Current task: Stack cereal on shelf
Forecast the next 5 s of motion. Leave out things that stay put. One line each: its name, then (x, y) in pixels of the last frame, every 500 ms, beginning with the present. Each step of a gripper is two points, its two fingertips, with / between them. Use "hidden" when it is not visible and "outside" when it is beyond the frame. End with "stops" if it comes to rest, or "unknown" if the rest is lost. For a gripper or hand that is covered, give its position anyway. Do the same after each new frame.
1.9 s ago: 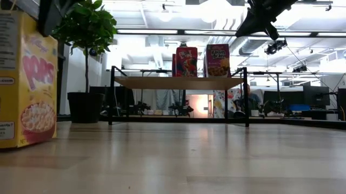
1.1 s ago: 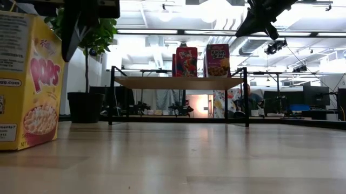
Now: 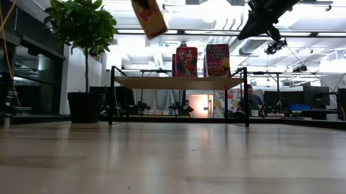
yellow Pops cereal box: (149, 14) (144, 61) (147, 63) (150, 65) stops
robot's left gripper: (148, 5)/(148, 4) (145, 51)/(144, 50) (148, 54)/(148, 53) (151, 52)/(150, 53) (155, 36)/(156, 37) (173, 1)/outside outside outside outside outside outside
robot's right gripper: (237, 40)/(237, 40) (238, 40)/(238, 40) (238, 40)/(238, 40) (238, 40)/(238, 40) (238, 40)/(238, 40) (238, 40)/(238, 40) (242, 31)/(243, 35) outside/(268, 22) outside outside outside

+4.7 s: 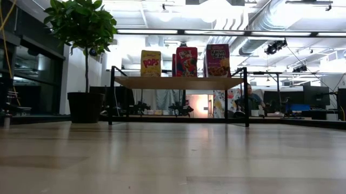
yellow Pops cereal box: hidden hidden hidden hidden hidden hidden (202, 3) (178, 28) (159, 48) (159, 52) (159, 55)
robot's right gripper: outside outside outside outside outside outside outside (166, 14)/(168, 16) (159, 41)/(162, 42) (160, 42)/(163, 44) (157, 44)/(161, 47)

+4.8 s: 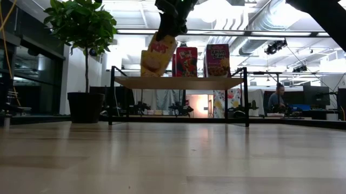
yellow Pops cereal box: (159, 54) (159, 55) (159, 57) (159, 58) (155, 59) (151, 59) stops
robot's right gripper: (158, 41)/(162, 44) (150, 39)/(155, 42) (163, 19)/(166, 23) (174, 45)/(174, 45) (168, 56)/(168, 56) (166, 62)/(166, 62) (156, 57)/(156, 57) (160, 64)/(160, 64) (155, 60)/(155, 60) (146, 58)/(146, 58) (148, 60)/(148, 60)

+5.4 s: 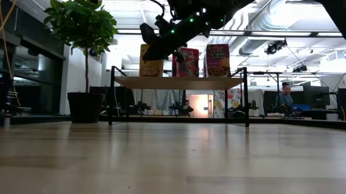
robot's right gripper: (145, 59)/(145, 59) (155, 61)/(155, 61) (156, 62)/(156, 62) (156, 63)/(156, 63) (157, 62)/(157, 62) (176, 30)/(176, 30) (197, 37)/(197, 37) (194, 50)/(194, 50) (194, 56)/(194, 56) stops

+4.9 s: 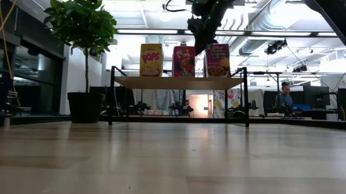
robot's left gripper: outside outside outside outside outside outside outside outside (105, 14)/(105, 14) (104, 23)/(104, 23) (106, 43)/(106, 43)
robot's right gripper: (194, 56)/(194, 56) (196, 48)/(196, 48) (202, 19)/(202, 19) outside outside outside outside outside outside outside outside

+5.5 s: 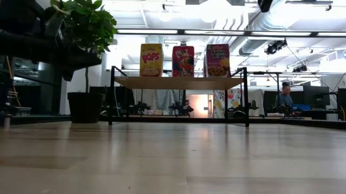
robot's left gripper: (103, 59)/(103, 59) (95, 43)/(95, 43) (96, 50)/(96, 50) (95, 48)/(95, 48) (94, 44)/(94, 44) (94, 44)/(94, 44) (94, 45)/(94, 45) (90, 40)/(90, 40) stops
robot's right gripper: outside outside outside (277, 5)/(277, 5) (268, 32)/(268, 32) (268, 52)/(268, 52) stops

